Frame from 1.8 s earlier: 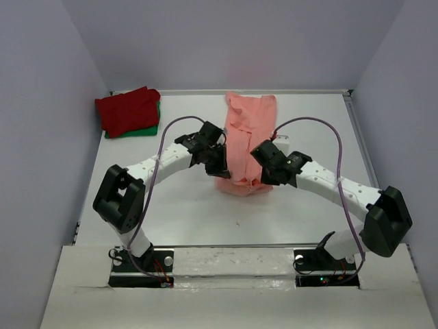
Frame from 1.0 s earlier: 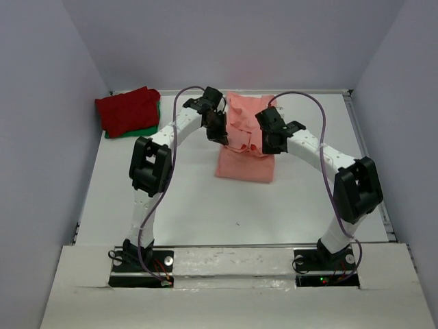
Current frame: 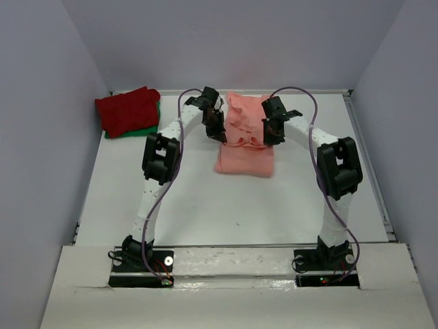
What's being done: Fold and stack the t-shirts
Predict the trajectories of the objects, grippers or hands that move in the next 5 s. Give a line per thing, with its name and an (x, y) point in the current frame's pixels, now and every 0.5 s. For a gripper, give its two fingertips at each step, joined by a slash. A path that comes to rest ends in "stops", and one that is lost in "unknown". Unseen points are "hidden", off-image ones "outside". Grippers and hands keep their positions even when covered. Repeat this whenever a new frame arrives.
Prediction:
robot's left gripper: (226, 141)/(226, 141) (218, 135)/(234, 132) (214, 119)/(232, 117) (237, 141)/(237, 141) (237, 138)/(237, 138) (238, 138)/(238, 138) (239, 134)/(239, 134) (239, 120)/(239, 120) (229, 126)/(229, 126) (241, 137)/(241, 137) (235, 151)/(235, 151)
robot's right gripper: (270, 144)/(270, 144) (268, 139)/(268, 139) (266, 116)/(278, 115) (269, 136)/(269, 136) (262, 141)/(262, 141) (260, 147)/(260, 147) (258, 141)/(258, 141) (255, 143)/(255, 143) stops

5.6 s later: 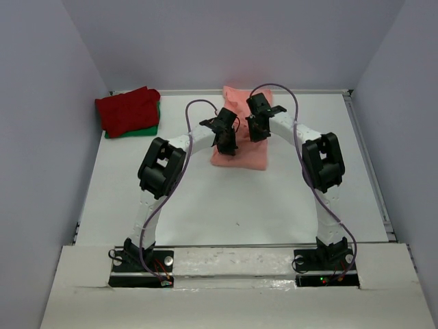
robot's left gripper: (235, 154)/(235, 154) (235, 154)/(235, 154) (236, 154)/(236, 154) (236, 154)/(236, 154) (236, 159)/(236, 159) (233, 162)/(233, 162) (234, 153)/(234, 153) (227, 161)/(227, 161) (221, 160)/(221, 160) (221, 161)/(221, 161) (218, 168)/(218, 168)
robot's right gripper: (255, 141)/(255, 141) (255, 129)/(255, 129) (254, 132)/(254, 132) (252, 130)/(252, 130) (258, 128)/(258, 128) (263, 128)/(263, 128) (270, 106)/(270, 106) (265, 163)/(265, 163) (260, 161)/(260, 161) (262, 170)/(262, 170) (262, 171)/(262, 171)

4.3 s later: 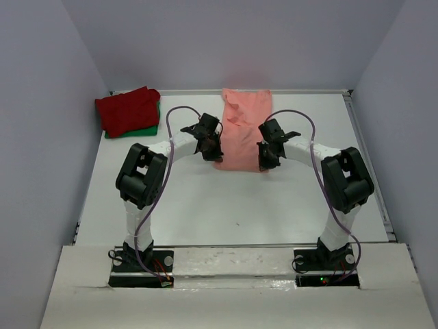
pink t-shirt: (244, 132) (244, 132) (242, 134) (242, 134) (242, 134) (242, 134) (242, 134) (242, 135) (241, 138) (243, 141) (244, 143)
robot's left gripper: (222, 160)/(222, 160) (219, 167)/(219, 167) (206, 171)/(206, 171) (217, 148)/(217, 148) (228, 142)/(228, 142) (228, 131)/(228, 131) (228, 135)/(228, 135) (224, 137)/(224, 137) (214, 142)/(214, 142) (208, 150)/(208, 150) (209, 154)/(209, 154)
robot's right gripper: (261, 169)/(261, 169) (262, 170)/(262, 170) (262, 177)/(262, 177) (258, 156)/(258, 156) (259, 140)/(259, 140) (261, 132)/(261, 132) (264, 135)/(264, 135) (265, 139)/(265, 139) (265, 143)/(265, 143) (267, 146)/(267, 146) (268, 149)/(268, 149)

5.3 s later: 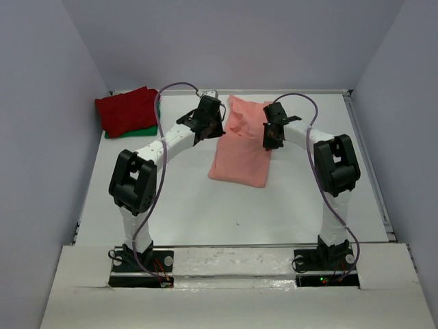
pink t-shirt: (244, 143) (244, 143) (243, 146) (242, 151) (239, 155) (239, 155) (240, 158) stops
robot's left gripper: (220, 132)/(220, 132) (231, 140)/(231, 140) (229, 137)/(229, 137) (221, 148)/(221, 148) (217, 153)/(217, 153) (215, 153)/(215, 153) (202, 158)/(203, 158) (202, 136)/(204, 136) (198, 137)/(198, 137) (188, 128)/(188, 128) (188, 128)/(188, 128)
robot's right gripper: (268, 149)/(268, 149) (269, 149)/(269, 149) (269, 151)/(269, 151) (268, 153)/(268, 153) (265, 157)/(265, 157) (264, 158)/(264, 158) (263, 163)/(266, 163) (260, 147)/(270, 146) (253, 141)/(253, 141) (238, 128)/(238, 128) (238, 140)/(238, 140)

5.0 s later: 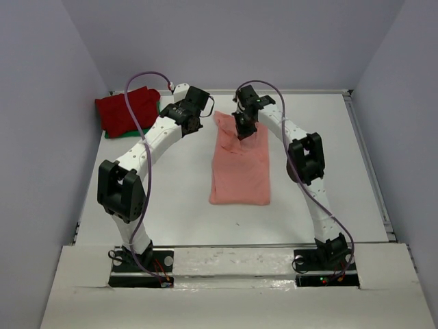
pink t-shirt: (241, 160) (236, 166) stops
robot's left gripper: (188, 128)/(188, 128) (190, 130)/(190, 130) (202, 137)/(202, 137) (206, 143)/(206, 143) (213, 149)/(213, 149) (216, 140)/(216, 140) (217, 137)/(217, 137) (217, 138)/(217, 138) (217, 140)/(217, 140) (216, 141)/(216, 141) (220, 141)/(220, 141)
robot's right gripper: (238, 140)/(238, 140) (231, 149)/(231, 149) (231, 150)/(231, 150) (237, 142)/(237, 142) (246, 124)/(246, 124) (259, 129)/(259, 129) (261, 124)/(261, 124) (258, 112)/(258, 112) (250, 119)/(250, 119) (249, 130)/(249, 130) (249, 130)/(249, 130)

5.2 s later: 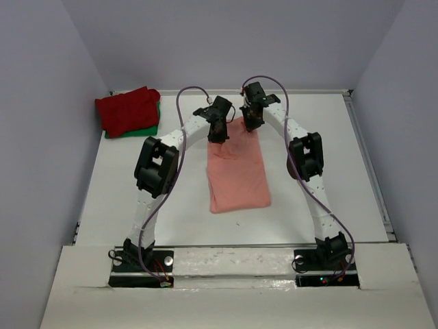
robot's left gripper: (222, 142)/(222, 142) (217, 145)/(222, 144) (217, 147)/(223, 146) (221, 147)/(227, 146) (222, 150)/(222, 150) (218, 165)/(218, 165) (217, 165)/(217, 165) (202, 152)/(216, 148) (219, 136)/(219, 136) (212, 134)/(212, 134) (216, 130)/(216, 130)

